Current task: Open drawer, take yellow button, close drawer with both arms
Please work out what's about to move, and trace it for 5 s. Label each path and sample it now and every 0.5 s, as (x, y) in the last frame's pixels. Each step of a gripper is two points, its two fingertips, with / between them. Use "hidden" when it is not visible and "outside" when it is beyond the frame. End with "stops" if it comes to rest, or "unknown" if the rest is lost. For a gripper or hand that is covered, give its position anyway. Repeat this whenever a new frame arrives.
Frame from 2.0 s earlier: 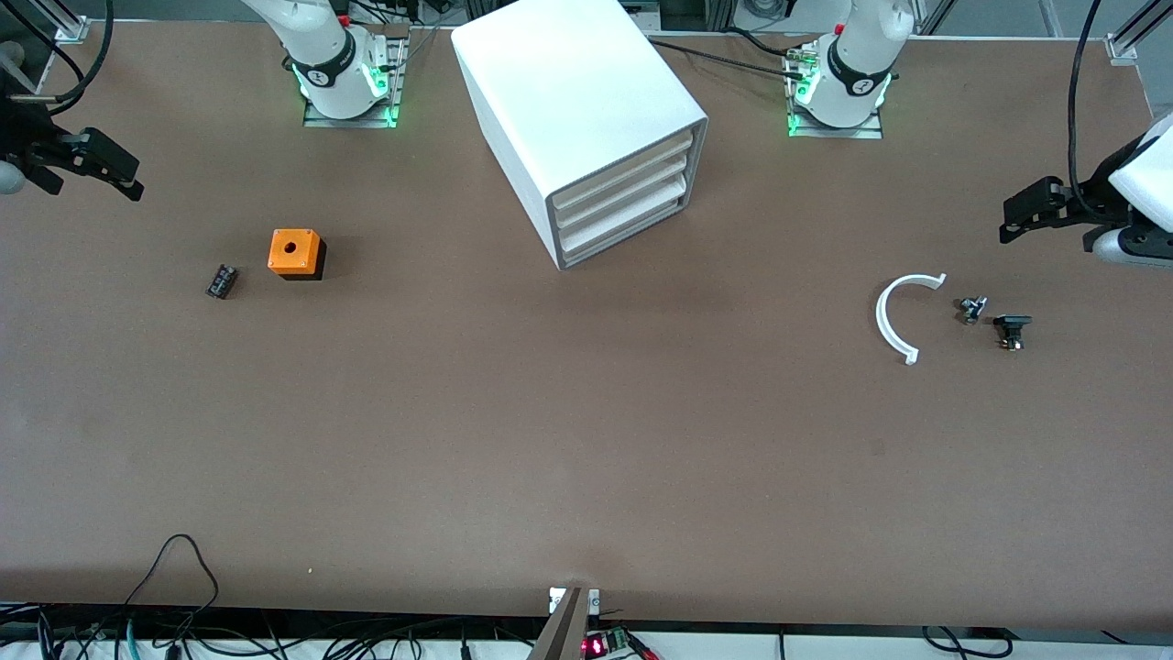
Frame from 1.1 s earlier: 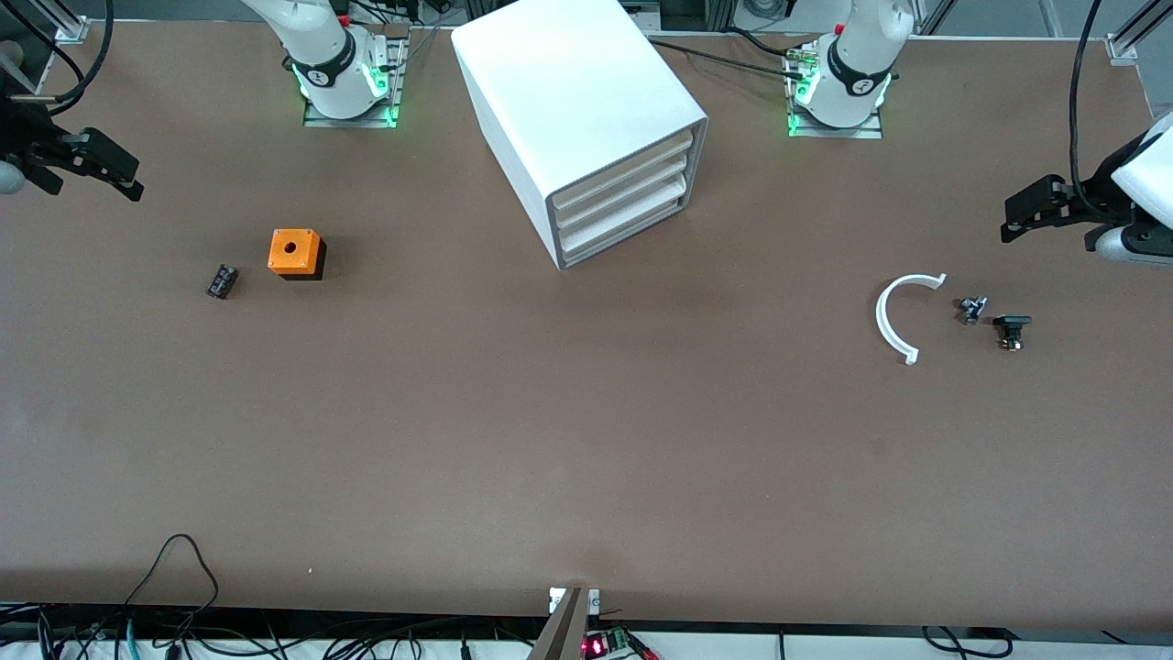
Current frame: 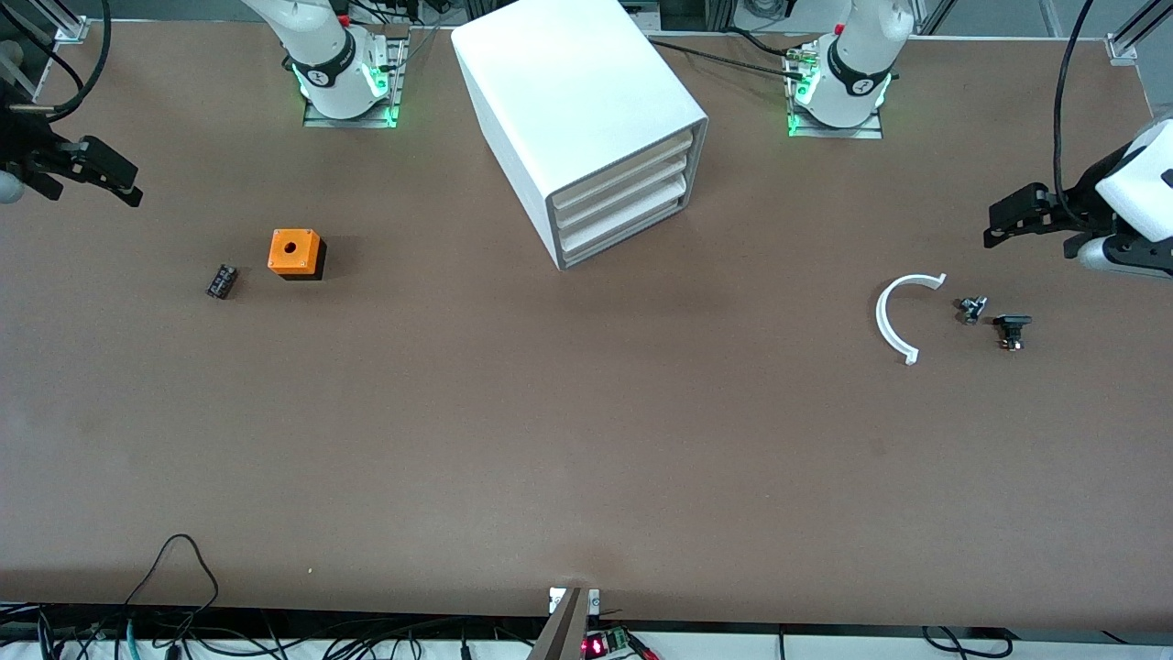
white cabinet drawer: (588, 110) (588, 110) (588, 110) (588, 110) (588, 110) (588, 110) (588, 110) (592, 118) (630, 179) (645, 205) (651, 214)
robot's left gripper: (987, 242)/(1061, 253) (911, 262)/(973, 276) (825, 256)/(879, 276) (747, 234)/(782, 253) (684, 185)/(711, 202) (653, 165)/(678, 182) (640, 151)/(659, 162) (643, 156)/(651, 161) (687, 227)/(692, 230) (706, 262)/(716, 267) (728, 290)/(751, 299)
robot's right gripper: (62, 194)/(135, 201) (82, 209)/(153, 215) (83, 208)/(153, 214) (90, 211)/(160, 217) (97, 216)/(165, 221) (106, 223)/(173, 228) (120, 228)/(184, 233) (159, 235)/(222, 234) (216, 261)/(278, 254) (302, 279)/(363, 260) (427, 280)/(477, 238)

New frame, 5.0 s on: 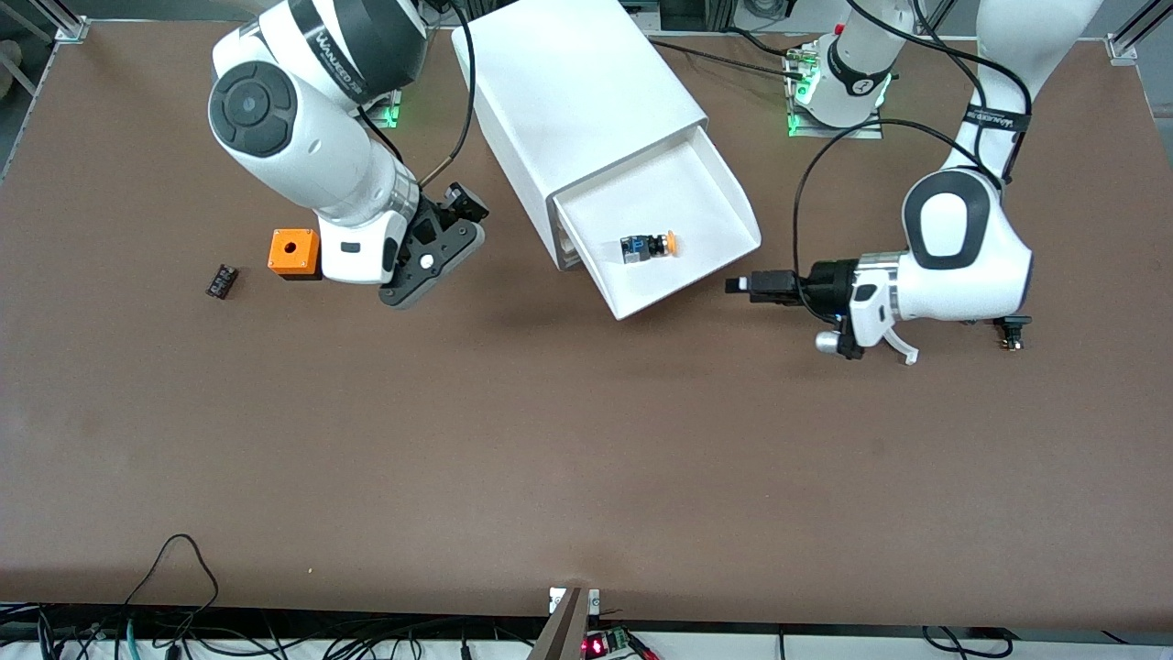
yellow push button: (647, 246) (647, 246) (647, 246) (647, 246) (647, 246) (648, 243) (650, 230) (653, 218) (654, 211) hidden hidden
robot's left gripper: (727, 290)/(751, 299) (807, 336)/(827, 340) (901, 317)/(946, 334) (984, 274)/(1054, 274) (986, 280)/(1055, 265) (990, 280)/(1058, 264) (990, 280)/(1059, 264) (989, 285)/(1057, 269) (929, 313)/(992, 297) (787, 345)/(835, 320) (708, 335)/(747, 306)
robot's right gripper: (426, 280)/(477, 238) (529, 287)/(550, 226) (601, 268)/(606, 210) (628, 279)/(630, 225) (635, 273)/(634, 220) (633, 270)/(632, 230) (634, 261)/(633, 242) (644, 247)/(643, 228) (575, 245)/(582, 226) (431, 309)/(452, 296) (295, 330)/(318, 324)

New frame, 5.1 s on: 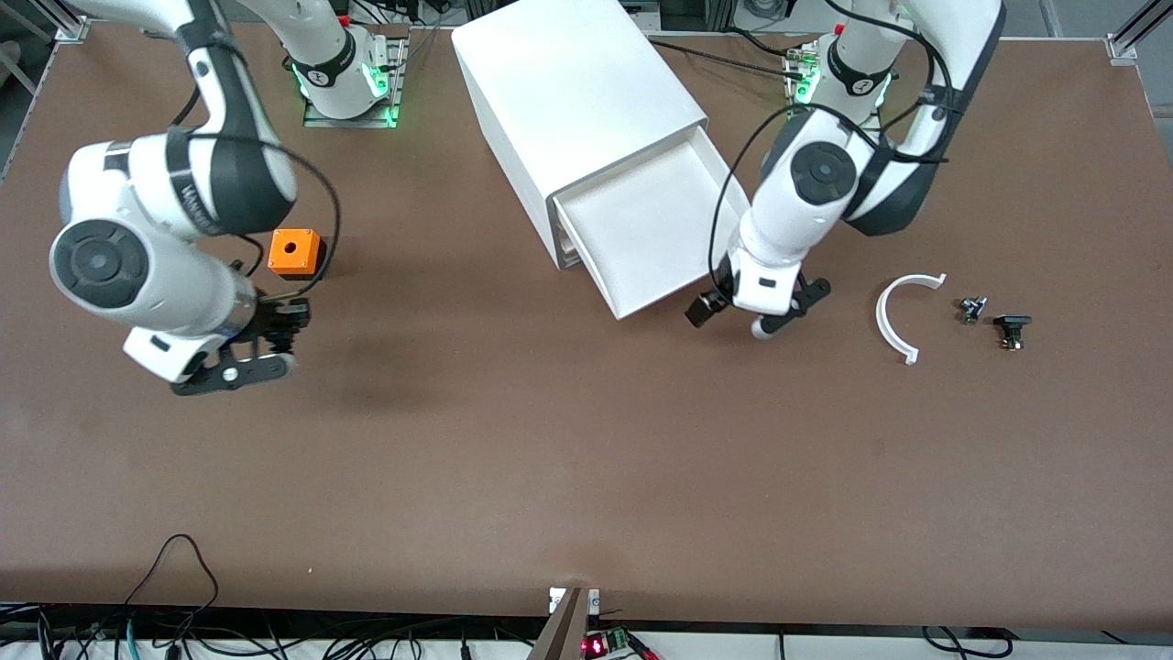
white cabinet drawer: (651, 214) (618, 160) (591, 115) stops
yellow push button: hidden (242, 356) (260, 333) stops
robot's left gripper: (694, 319)/(734, 292) (649, 250)/(695, 231) (615, 205)/(663, 193) (621, 214)/(669, 202) (709, 292)/(758, 274) (846, 302)/(908, 295) (942, 269)/(1013, 265) (986, 268)/(1057, 260) (990, 265)/(1062, 256) (1004, 265)/(1075, 256) (1003, 267)/(1074, 258)
robot's right gripper: (266, 331)/(289, 328) (229, 342)/(249, 338) (247, 326)/(264, 320) (225, 331)/(268, 318) (196, 336)/(256, 326) (178, 284)/(246, 287) (103, 243)/(177, 255) (19, 167)/(98, 184) (37, 151)/(115, 162) stops

